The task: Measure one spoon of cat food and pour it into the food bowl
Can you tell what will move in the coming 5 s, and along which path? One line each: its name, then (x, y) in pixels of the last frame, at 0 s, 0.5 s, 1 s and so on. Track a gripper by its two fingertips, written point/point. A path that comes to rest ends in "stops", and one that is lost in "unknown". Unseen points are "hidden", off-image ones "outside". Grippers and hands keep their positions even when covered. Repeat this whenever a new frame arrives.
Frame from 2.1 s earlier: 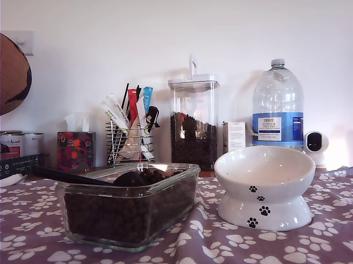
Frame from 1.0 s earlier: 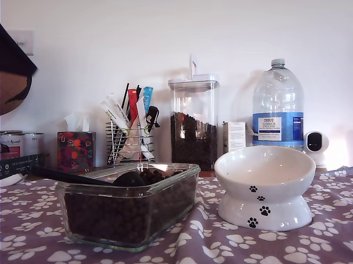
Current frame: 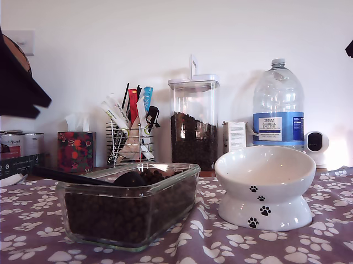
black measuring spoon: (97, 182) (97, 182) (97, 182) (97, 182) (97, 182) (97, 182) (97, 181) (103, 178) (111, 172) (113, 165) (119, 145)
left gripper: (50, 103)/(37, 115) (68, 146)/(48, 167) (64, 156)/(46, 184) (70, 159)/(52, 189) (65, 169)/(49, 198) (68, 174)/(54, 195) (72, 178)/(60, 194) (72, 177)/(64, 189) (75, 171)/(70, 181) (75, 165)/(71, 176) (76, 144)/(75, 154)

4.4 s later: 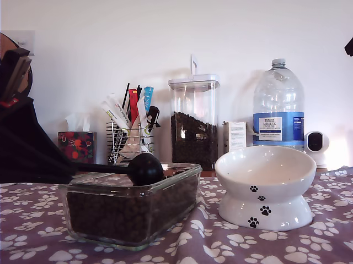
black measuring spoon: (111, 169) (117, 149) (123, 129) (122, 123) (116, 127) (110, 131) (99, 139) (99, 161) (98, 156) (105, 133) (100, 144)
left gripper: (75, 169)/(71, 180) (76, 149)/(74, 158) (77, 128)/(77, 136) (74, 115)/(73, 123) (67, 108)/(63, 117) (61, 101)/(54, 111) (47, 102)/(39, 113) (50, 132)/(42, 143) (53, 132)/(45, 142) (58, 102)/(53, 112) (47, 108)/(40, 118)

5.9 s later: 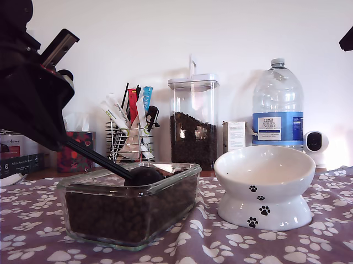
black measuring spoon: (110, 165) (101, 157) (103, 156) (108, 160) (101, 175) (99, 182) (100, 183) (100, 181) (98, 179) (98, 179) (101, 176)
spoonful of brown kibble: (141, 184) (141, 184) (141, 184) (141, 184) (141, 184) (139, 183) (136, 182) (134, 180) (131, 178) (132, 178) (134, 174)
left gripper: (66, 141)/(59, 150) (63, 135)/(58, 144) (61, 127)/(55, 135) (67, 131)/(60, 139) (58, 151)/(51, 161) (58, 168)/(51, 179) (63, 182)/(54, 192) (63, 188)/(54, 195) (63, 187)/(54, 192) (61, 190)/(54, 194) (59, 184)/(53, 189)
right gripper: (340, 43)/(344, 50) (338, 41)/(342, 49) (338, 41)/(342, 49) (337, 40)/(341, 47) (337, 40)/(341, 47) (336, 39)/(340, 46) (335, 38)/(339, 46) (335, 38)/(339, 46) (334, 38)/(338, 45) (332, 36)/(336, 44) (331, 35)/(335, 43)

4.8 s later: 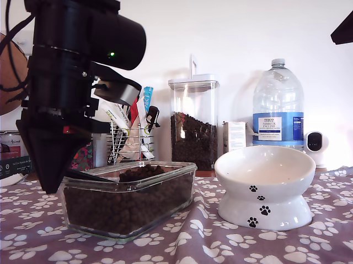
black measuring spoon: (98, 179) (106, 172) (110, 173) (113, 174) (115, 162) (119, 152) (125, 150) (133, 139) (148, 125) (169, 117) (182, 111)
glass dish of cat food: (127, 198) (132, 195) stops
spoonful of brown kibble: (132, 177) (136, 170) (140, 173) (142, 174) (143, 167) (146, 160) (151, 161) hidden hidden hidden hidden
left gripper: (57, 187)/(50, 193) (63, 179)/(58, 184) (70, 179)/(65, 184) (74, 180)/(68, 185) (81, 165)/(75, 171) (89, 152)/(84, 157) (96, 149)/(91, 154) (107, 135)/(101, 141) (124, 119)/(119, 124) (149, 109)/(144, 115) (164, 102)/(159, 108)

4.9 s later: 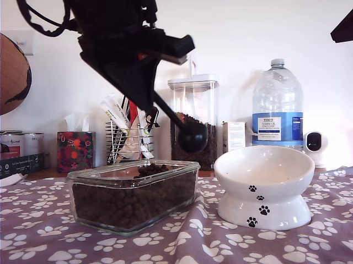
black measuring spoon: (171, 114) (209, 102) (240, 127) (238, 140) (242, 147) (237, 148) (234, 146) (229, 138) (240, 116) (237, 104) (242, 114)
spoonful of brown kibble: hidden hidden hidden (257, 172) (265, 173) (256, 175) (251, 177) (246, 178) (250, 179) (253, 179) (253, 179)
left gripper: (153, 107)/(148, 112) (190, 92)/(184, 98) (222, 117)/(216, 124) (221, 129)/(215, 136) (223, 134)/(217, 141) (218, 134)/(211, 142) (215, 135)/(208, 142) (208, 129)/(202, 135) (216, 106)/(212, 111) (210, 89)/(207, 94) (212, 96)/(209, 103)
right gripper: (331, 34)/(335, 42) (331, 34)/(335, 42) (331, 34)/(335, 42) (331, 34)/(335, 42) (331, 34)/(335, 42) (331, 34)/(335, 42) (331, 34)/(335, 42) (331, 35)/(335, 43) (328, 43)/(332, 51) stops

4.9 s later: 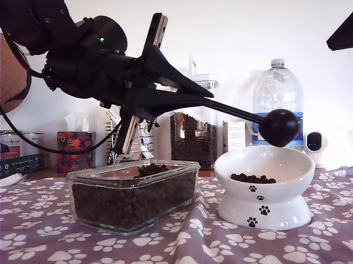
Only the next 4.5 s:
black measuring spoon: (243, 114) (232, 107) (186, 80) (127, 113) (105, 164) (97, 175) (101, 176) stops
left gripper: (213, 96)/(210, 103) (206, 97)/(204, 102) (155, 73)/(156, 82) (93, 102)/(91, 111) (70, 155)/(66, 163) (76, 161)/(70, 167) (99, 128)/(86, 128) (116, 107)/(103, 108) (60, 56)/(56, 60) outside
right gripper: (327, 42)/(331, 50) (327, 42)/(331, 50) (327, 42)/(331, 50) (327, 42)/(331, 50) (327, 42)/(331, 50) (327, 42)/(331, 50) (327, 42)/(331, 50) (324, 25)/(328, 32) outside outside

